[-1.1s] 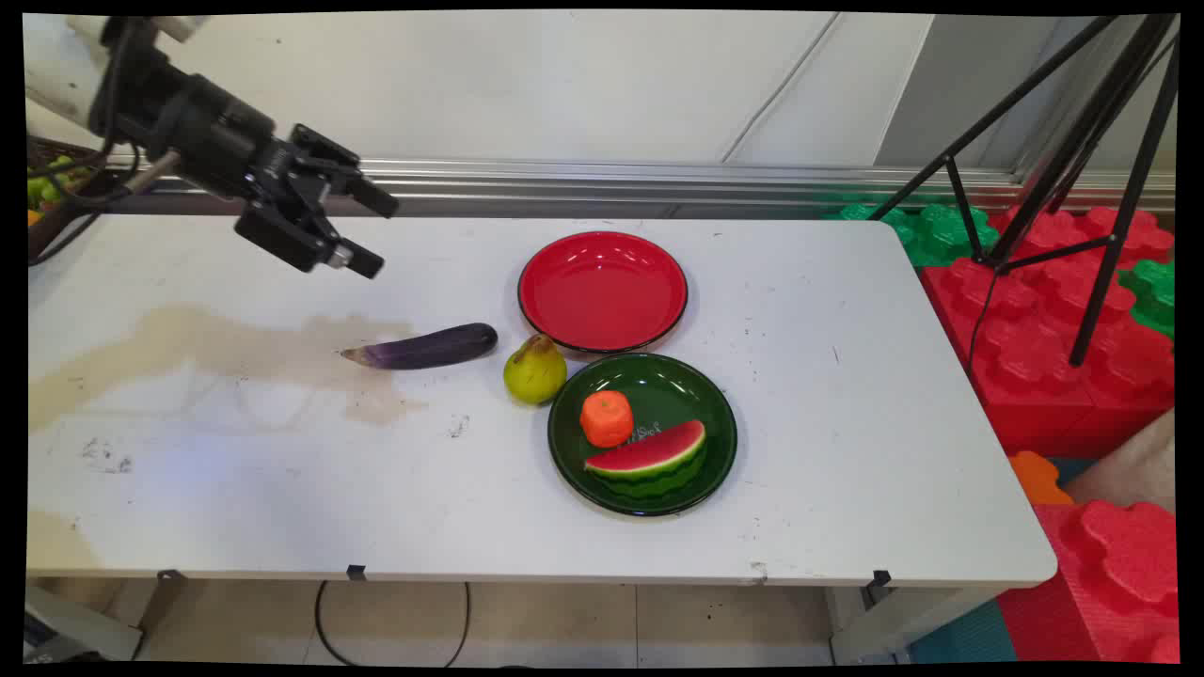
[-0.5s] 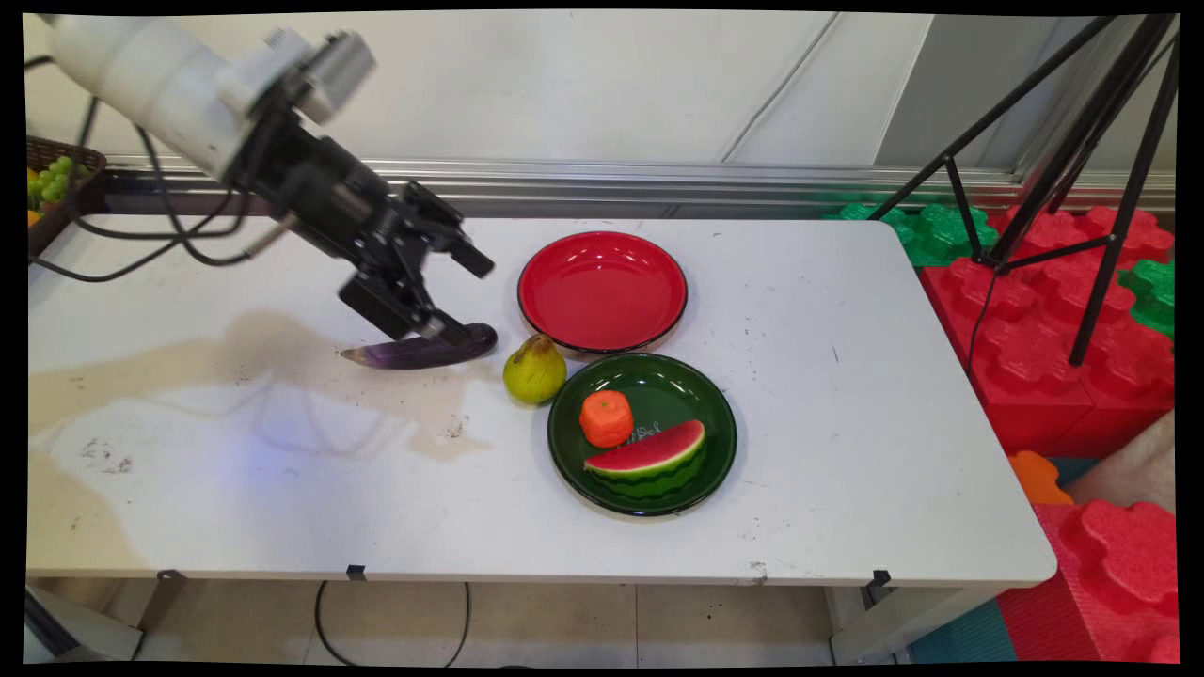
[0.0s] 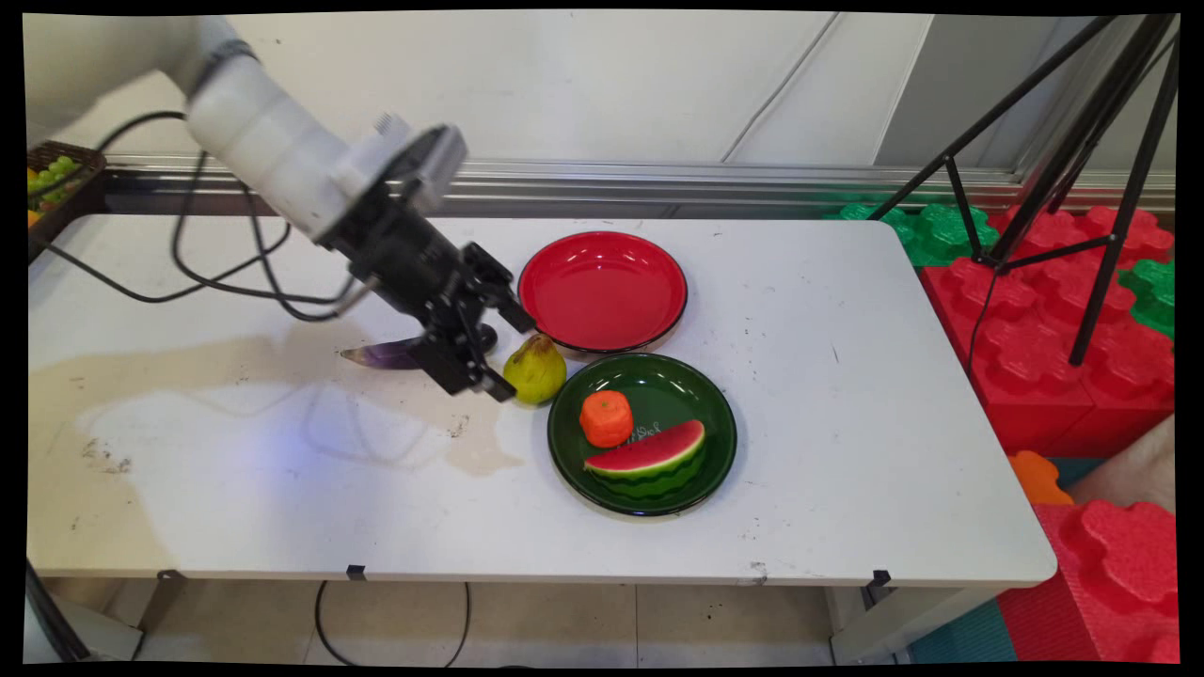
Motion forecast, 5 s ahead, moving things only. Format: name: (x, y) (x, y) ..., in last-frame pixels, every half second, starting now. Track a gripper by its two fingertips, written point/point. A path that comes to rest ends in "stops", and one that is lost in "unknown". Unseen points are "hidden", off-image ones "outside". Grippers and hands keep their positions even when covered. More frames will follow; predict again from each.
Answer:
orange toy fruit: (606, 418) (606, 418) (606, 418) (607, 417) (609, 415) (611, 414) (610, 402) (608, 385) (590, 369) (549, 354) (484, 351)
black robot gripper: (510, 395)/(529, 327) (546, 422)/(562, 357) (574, 433)/(586, 372) (590, 435)/(600, 379) (599, 433)/(606, 384) (608, 431)/(611, 389) (610, 419)/(612, 380) (608, 402)/(610, 362) (588, 384)/(588, 343) (547, 369)/(547, 326) (480, 368)/(483, 323)

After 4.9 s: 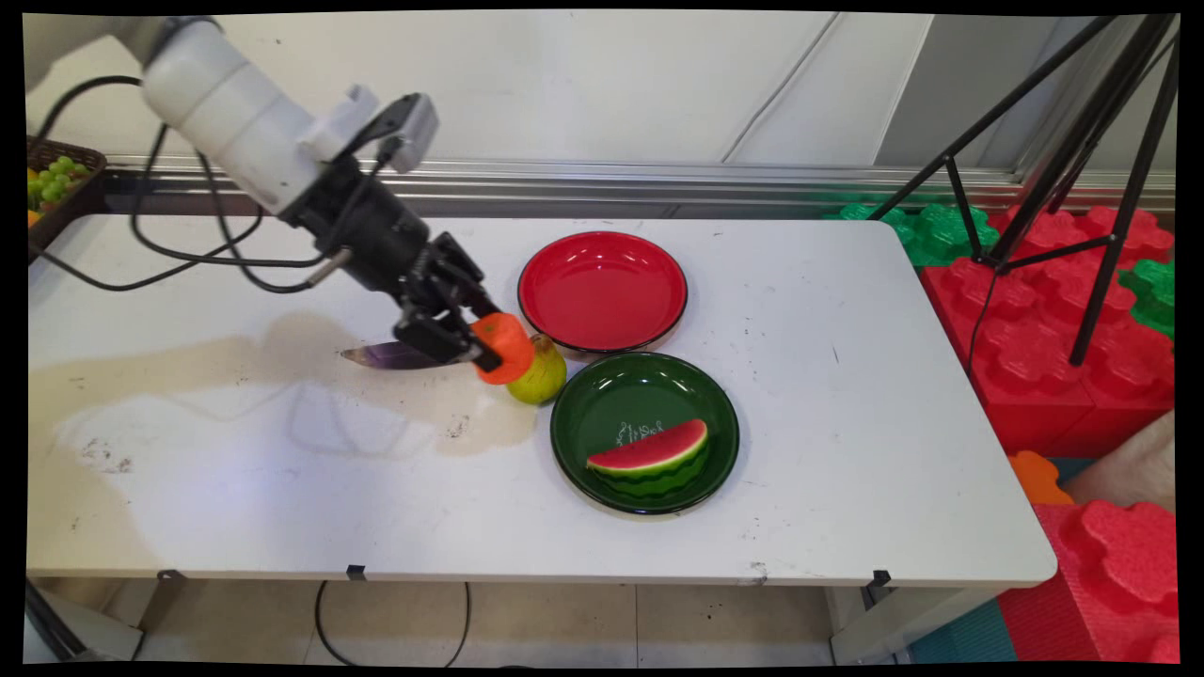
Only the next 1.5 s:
orange toy fruit: (500, 348) (440, 360) (410, 378) (414, 395)
black robot gripper: (497, 365)/(499, 320) (433, 377)/(440, 332) (406, 393)/(408, 349) (413, 410)/(412, 368)

